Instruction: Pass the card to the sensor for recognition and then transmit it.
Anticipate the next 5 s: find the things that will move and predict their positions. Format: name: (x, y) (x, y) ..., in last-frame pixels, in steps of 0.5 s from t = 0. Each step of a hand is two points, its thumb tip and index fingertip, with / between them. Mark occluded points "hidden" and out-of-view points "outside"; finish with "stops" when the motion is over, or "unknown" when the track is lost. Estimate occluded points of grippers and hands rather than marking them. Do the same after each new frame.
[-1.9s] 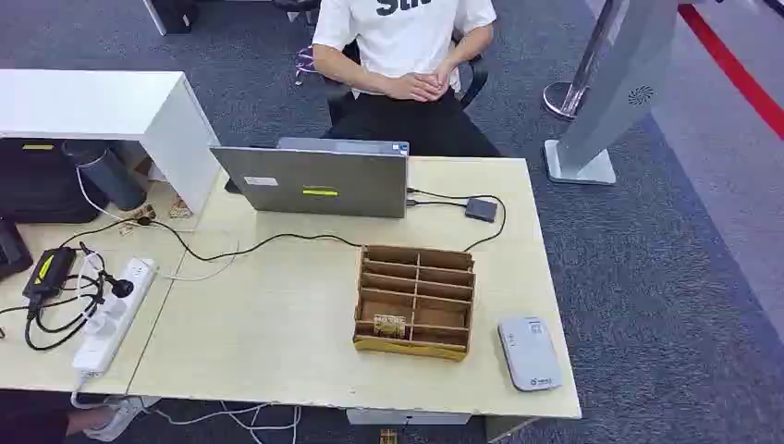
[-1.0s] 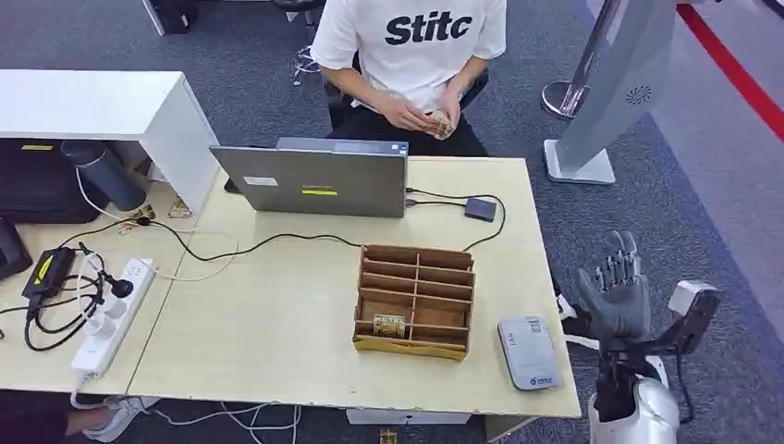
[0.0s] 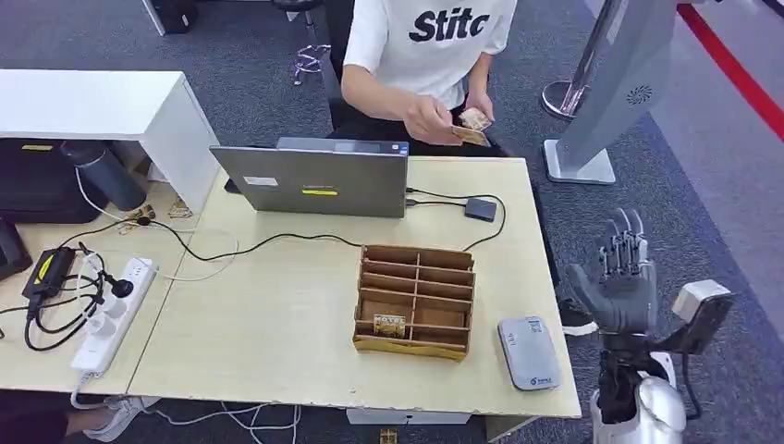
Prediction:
gold hotel card: (470, 136) (439, 150) (407, 164) (404, 167) (406, 156) (432, 177) (472, 225) (513, 277) (512, 285) (510, 293) (508, 297)
gold hotel card: (474, 119) (473, 118) (472, 118) (468, 116) (466, 115) (459, 114) (455, 210) (453, 330) (446, 337) (440, 341) (439, 342)
robot hand: (572, 266)/(619, 210) (493, 228)/(522, 161) (414, 190)/(425, 113) (396, 177)/(404, 129) (404, 166)/(408, 139) (433, 185)/(439, 164) (472, 232)/(479, 211) (512, 283)/(521, 261) (511, 291)/(518, 270) (508, 299)/(516, 278) (505, 304)/(513, 281)
human hand on the left: (453, 125)/(461, 140) (423, 137)/(422, 148) (393, 149)/(384, 157) (388, 157)/(379, 164) (413, 113)/(416, 127) (440, 107)/(438, 120) (449, 203)/(445, 214) (454, 321)/(451, 332) (441, 331)/(436, 341) (420, 333)/(404, 341) (401, 285)/(373, 291)
human hand on the right: (488, 117)/(475, 129) (485, 117)/(472, 128) (483, 117)/(470, 128) (479, 115)/(466, 127) (476, 113)/(464, 125) (468, 109)/(459, 124) (484, 126)/(472, 136) (505, 150)/(489, 151) (507, 150)/(492, 152) (509, 151)/(494, 154) (497, 143)/(483, 148)

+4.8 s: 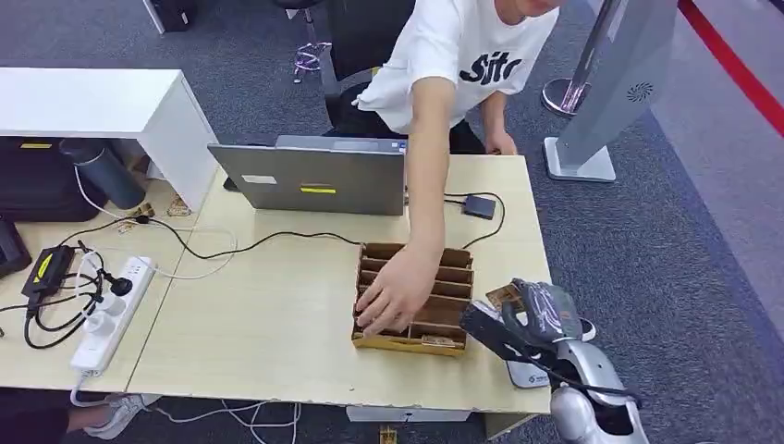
gold hotel card: (510, 298) (505, 296) (501, 295) (439, 245) (370, 189) (324, 136) (309, 99) hidden hidden hidden hidden
robot hand: (506, 304)/(514, 282) (503, 303)/(511, 280) (499, 301)/(507, 278) (440, 252)/(445, 225) (373, 199)/(370, 169) (332, 172)/(320, 144) (328, 179)/(315, 127) (344, 197)/(330, 90) (391, 282)/(408, 184) (424, 321)/(452, 233) (425, 334)/(446, 250)
human hand on the left: (401, 329)/(368, 334) (402, 218)/(382, 227) (403, 108)/(396, 120) (390, 133)/(371, 158) (357, 162)/(335, 187) (317, 123)/(306, 137) (349, 86)/(342, 102) (452, 102)/(453, 115) (463, 97)/(461, 111) (467, 99)/(464, 114) (478, 104)/(481, 126)
human hand on the right: (510, 151)/(495, 155) (478, 131)/(465, 138) (447, 111)/(435, 122) (451, 108)/(440, 120) (458, 110)/(448, 121) (457, 111)/(448, 123) (457, 108)/(447, 121) (457, 101)/(446, 117) (467, 97)/(453, 115) stops

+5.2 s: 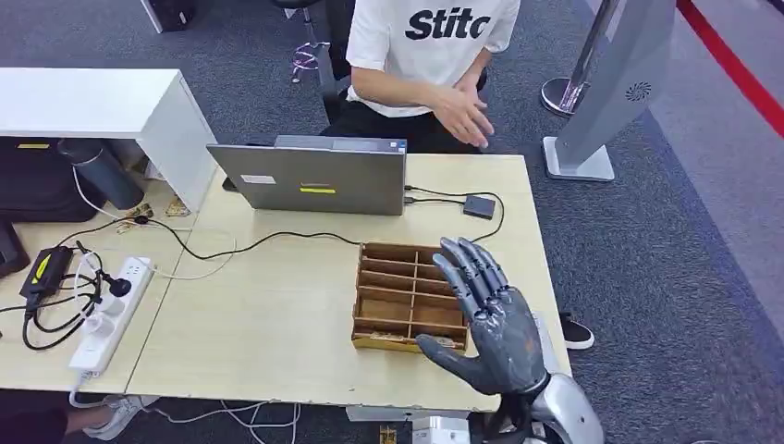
gold hotel card: (387, 337) (387, 337) (387, 342) (387, 342) (387, 342) (387, 342) (387, 342) (387, 342) (387, 342) (394, 355) (399, 357)
brown wooden organizer: (413, 299) (413, 299) (412, 302) (412, 302) (412, 302) (412, 302) (412, 302) (412, 302) (412, 302) (419, 313) (422, 314)
robot hand: (419, 340)/(436, 256) (409, 364)/(394, 289) (413, 369)/(390, 296) (435, 363)/(411, 291) (452, 357)/(429, 288) (448, 374)/(424, 302) (448, 384)/(416, 310) (450, 385)/(418, 315) (451, 380)/(420, 312) (445, 357)/(432, 322) (443, 339)/(439, 317)
human hand on the left: (485, 105)/(492, 131) (463, 240)/(440, 254) (464, 224)/(451, 229) (457, 147)/(451, 157) (453, 102)/(452, 114) (452, 104)/(453, 120) stops
human hand on the right: (468, 94)/(459, 114) (474, 109)/(462, 125) (475, 109)/(463, 126) (464, 104)/(451, 121) (457, 102)/(445, 118) (457, 105)/(445, 123) stops

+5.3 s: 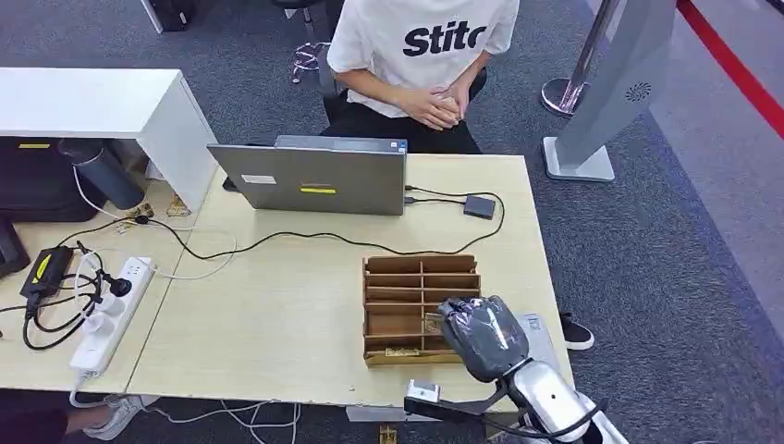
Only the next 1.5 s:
gold hotel card: (450, 105) (457, 112) (462, 112) (464, 113)
gold hotel card: (441, 324) (394, 283) (363, 204) (344, 157)
robot hand: (445, 330)/(441, 308) (408, 283)/(403, 259) (373, 212)/(369, 187) (352, 169)/(349, 144)
human hand on the left: (451, 99)/(457, 118) (419, 82)/(416, 97) (372, 130)/(363, 142) (344, 158)/(331, 169)
human hand on the right: (461, 105)/(450, 123) (469, 110)/(457, 124) (474, 111)/(462, 125) (477, 112)/(464, 126)

